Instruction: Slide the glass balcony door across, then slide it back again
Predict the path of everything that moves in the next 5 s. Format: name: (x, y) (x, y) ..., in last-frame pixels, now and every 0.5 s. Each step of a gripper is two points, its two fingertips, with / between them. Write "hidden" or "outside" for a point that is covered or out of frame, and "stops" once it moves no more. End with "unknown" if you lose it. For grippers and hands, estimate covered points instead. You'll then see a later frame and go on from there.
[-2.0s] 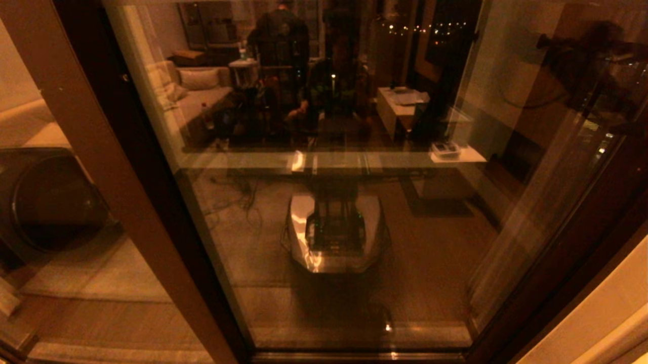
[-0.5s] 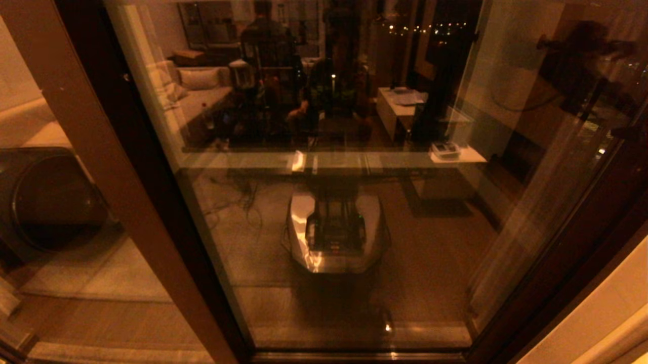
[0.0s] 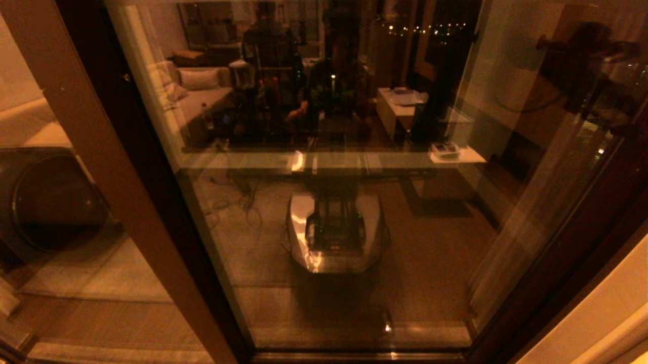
brown-framed sliding glass door: (371, 168) (371, 168) (371, 168) (370, 168) (369, 168) (365, 168) (359, 168) (355, 168) stops
black robot gripper: outside outside outside outside outside outside (626, 127)/(623, 133) (615, 127)/(612, 133) (594, 125)/(592, 132) (588, 124)/(586, 130) outside

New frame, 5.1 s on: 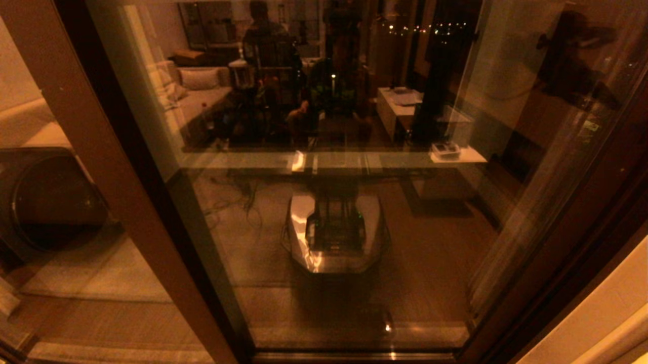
brown-framed sliding glass door: (351, 168) (351, 168) (351, 168) (351, 168) (351, 168) (348, 168) (345, 168) (336, 168) (326, 168) (318, 168) (311, 168)

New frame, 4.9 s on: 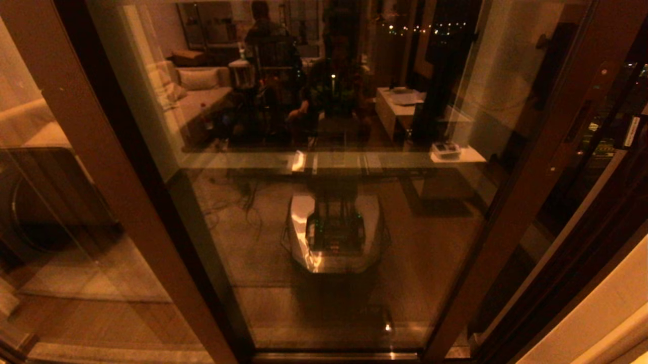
brown-framed sliding glass door: (311, 168) (311, 168) (311, 168) (308, 168) (298, 168) (287, 169) (273, 169) (270, 169) (264, 170) (251, 170) (241, 170)
black robot gripper: (597, 123)/(595, 130) (610, 122)/(608, 128) (609, 119)/(607, 125) (610, 118)/(608, 124) (594, 115)/(592, 121) (575, 113)/(573, 119) (547, 115)/(545, 121) (538, 116)/(536, 123) (530, 118)/(528, 124) (509, 121)/(507, 128) (489, 127)/(488, 133)

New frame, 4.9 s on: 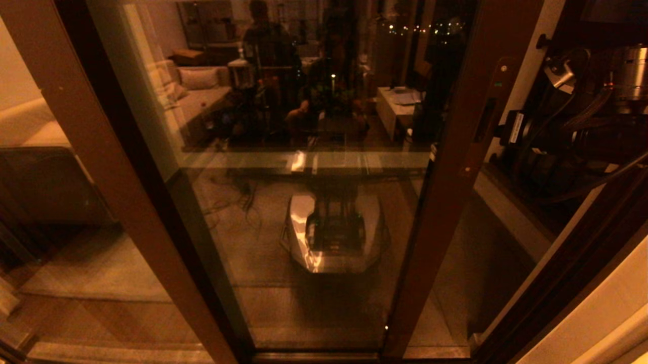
brown-framed sliding glass door: (242, 170) (235, 170) (228, 171) (216, 171) (208, 172) (207, 172) (202, 172) (195, 173) (187, 173) stops
black robot gripper: (491, 126)/(489, 132) (479, 129)/(478, 135) (467, 132)/(466, 138) (447, 137)/(446, 143) (431, 143)/(430, 149) (427, 146)/(426, 152) (421, 148)/(420, 154) (411, 151)/(410, 157) (400, 154)/(399, 160) (398, 156)/(397, 162) (394, 158)/(393, 164)

